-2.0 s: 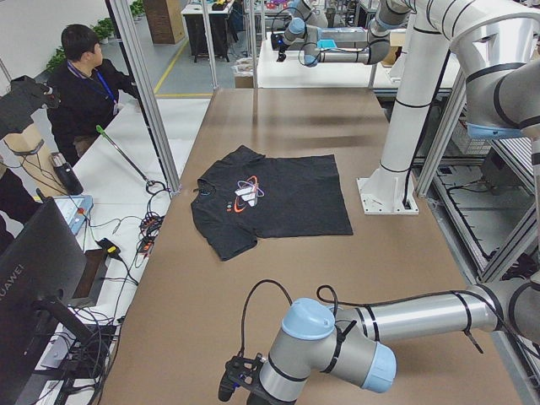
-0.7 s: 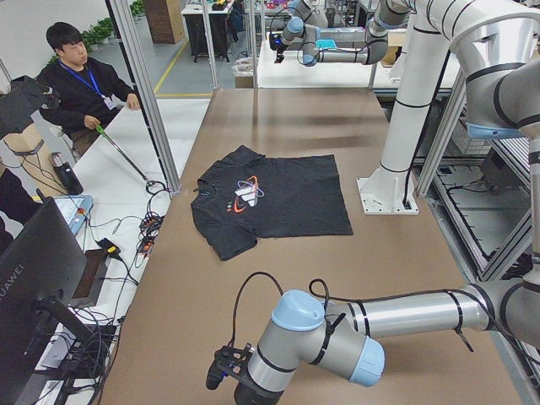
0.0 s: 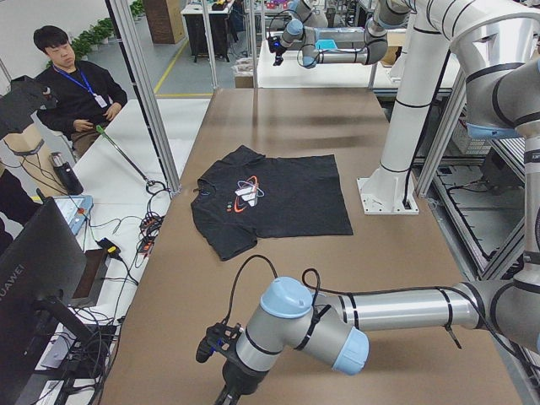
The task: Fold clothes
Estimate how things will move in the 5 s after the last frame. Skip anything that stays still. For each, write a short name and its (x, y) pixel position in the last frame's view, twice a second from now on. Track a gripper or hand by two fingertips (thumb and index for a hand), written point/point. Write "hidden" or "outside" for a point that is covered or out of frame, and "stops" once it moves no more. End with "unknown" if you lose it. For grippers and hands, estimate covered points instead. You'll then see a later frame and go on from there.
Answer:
left gripper: (211, 403)/(216, 403) (180, 356)/(187, 360) (177, 317)/(184, 322) (193, 285)/(198, 289) (203, 267)/(208, 270) (208, 263)/(212, 266) (212, 259)/(216, 262) (217, 250)/(220, 252) (220, 233)/(223, 235) (235, 215)/(238, 217) (249, 198)/(252, 200)
right gripper: (273, 65)/(278, 66) (256, 89)/(262, 88) (248, 108)/(254, 107) (246, 124)/(252, 122) (245, 133)/(251, 130) stops
hand on the left: (91, 123)/(92, 127) (89, 125)/(90, 129) (90, 126)/(91, 130) (92, 127)/(93, 131) (93, 127)/(94, 131) (93, 127)/(94, 131) (93, 127)/(94, 131) (93, 127)/(94, 131) (93, 127)/(94, 131) (84, 134)/(84, 138) (77, 139)/(74, 145)

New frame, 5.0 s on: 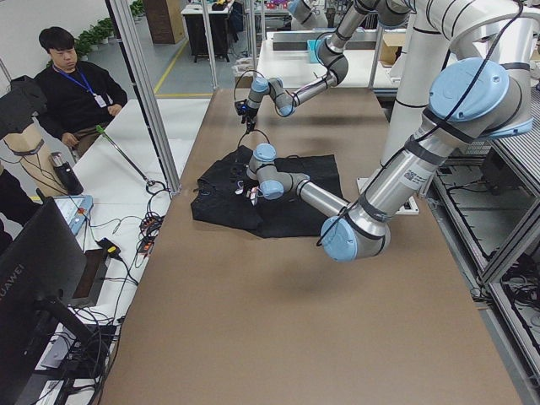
left gripper: (249, 198)/(251, 200) (251, 198)/(253, 200) (253, 198)/(255, 200) (253, 199)/(256, 200) (253, 199)/(256, 201) (251, 200)/(255, 202) (249, 202)/(254, 204) (244, 205)/(250, 206) (238, 208)/(244, 210) stops
right gripper: (246, 134)/(251, 132) (246, 135)/(251, 132) (246, 136)/(251, 133) (245, 140)/(249, 139) (243, 144)/(247, 145) (243, 145)/(245, 146) (242, 145)/(244, 146) (240, 145)/(241, 145) (236, 144)/(237, 145) (239, 151)/(241, 151) (250, 164)/(252, 165)

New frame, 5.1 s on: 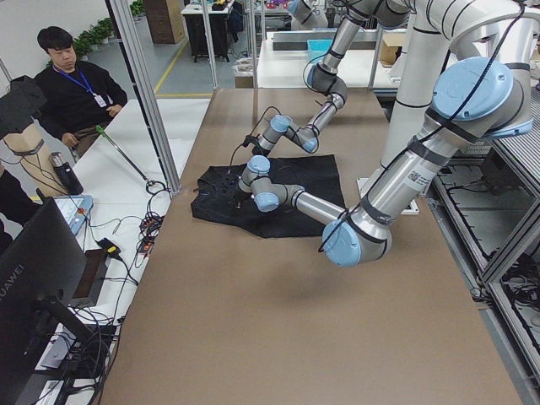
left gripper: (235, 206)/(240, 208) (236, 206)/(242, 208) (261, 216)/(267, 219) (302, 234)/(308, 237) (328, 241)/(334, 245) (347, 243)/(354, 247) (349, 238)/(355, 242) (350, 235)/(355, 238) (349, 232)/(353, 235) (349, 230)/(351, 232) (348, 229)/(351, 231)
right gripper: (251, 166)/(254, 167) (250, 163)/(253, 164) (268, 160)/(272, 161) (299, 157)/(304, 158) (316, 156)/(320, 157) (325, 155)/(329, 156) stops
hand on the right: (106, 110)/(110, 116) (107, 110)/(110, 115) (96, 95)/(97, 96) (78, 70)/(76, 64) (74, 63)/(70, 54) (76, 65)/(73, 57) (93, 92)/(92, 92) (101, 105)/(101, 109) (103, 109)/(104, 114) (105, 114)/(107, 119) (105, 115)/(107, 120)

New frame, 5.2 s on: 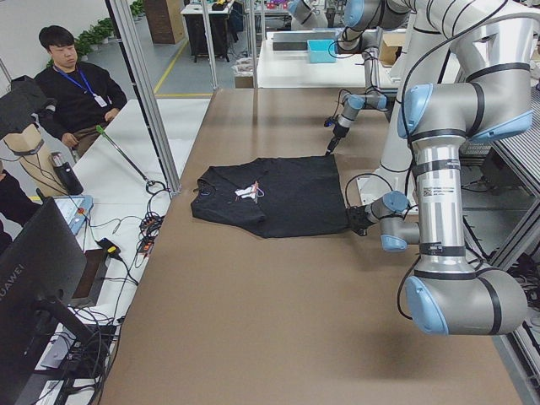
black printed t-shirt: (274, 197) (274, 197) (274, 197) (274, 196) (274, 195) (269, 193) (268, 192) (294, 192) (298, 192) (293, 193) (287, 194)
left gripper: (348, 229)/(351, 230) (348, 228)/(351, 230) (348, 228)/(351, 230) (348, 226)/(351, 227) (348, 220)/(350, 222) (333, 205)/(336, 206) (323, 191)/(326, 192) (348, 183)/(350, 184) (338, 184)/(341, 185) (314, 189)/(317, 190) (290, 195)/(293, 195)
right gripper: (325, 155)/(328, 156) (327, 155)/(330, 155) (329, 154)/(332, 155) (331, 152)/(333, 153) (331, 149)/(333, 150) (324, 140)/(327, 141) (321, 131)/(323, 132) (346, 122)/(349, 123) (340, 120)/(343, 120) (319, 120)/(322, 120) (299, 121)/(301, 121)

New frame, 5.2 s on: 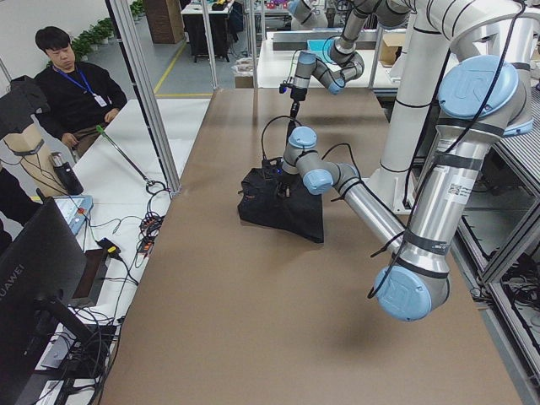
black printed t-shirt: (285, 194) (284, 194) (283, 194) (283, 197) (283, 199) (283, 200) (283, 200) (283, 200) (283, 201) (283, 201) (270, 205)
left gripper: (281, 197)/(283, 197) (270, 206)/(273, 206) (260, 214)/(263, 215) (258, 222)/(262, 223) (262, 228)/(267, 230) (283, 232)/(288, 233) (300, 243)/(306, 244) (307, 244)/(312, 244) (312, 242)/(316, 243) (315, 242)/(318, 242) (265, 249)/(268, 250)
right gripper: (291, 121)/(294, 121) (279, 130)/(282, 130) (269, 139)/(271, 139) (267, 146)/(270, 147) (266, 152)/(269, 153) (268, 151)/(272, 152) stops

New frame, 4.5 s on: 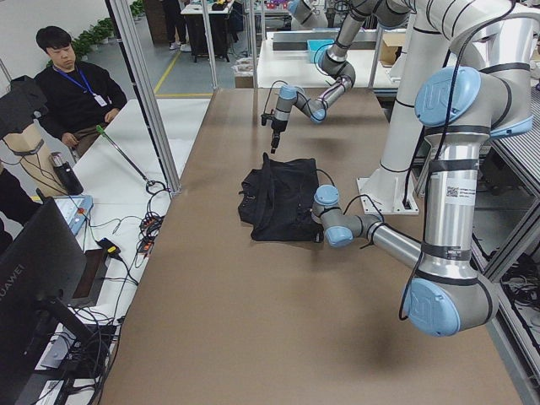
black printed t-shirt: (283, 201) (271, 205) (262, 205) (254, 204) (251, 205) (250, 206) (250, 206) (250, 206) (251, 205) (258, 202) (266, 199)
left gripper: (317, 241)/(320, 242) (267, 248)/(270, 249) (235, 239)/(238, 240) (208, 227)/(210, 227) (192, 226)/(195, 227) (184, 229)/(189, 232) (186, 232)/(191, 234) (188, 235)/(193, 237) (190, 237)/(195, 239) stops
right gripper: (271, 154)/(274, 154) (271, 154)/(274, 154) (271, 154)/(274, 154) (270, 154)/(273, 154) (269, 155)/(273, 156) (269, 158)/(273, 159) (272, 165)/(276, 165) (275, 171)/(279, 172) (280, 176)/(283, 177) (289, 174)/(292, 174) (299, 171)/(302, 172)

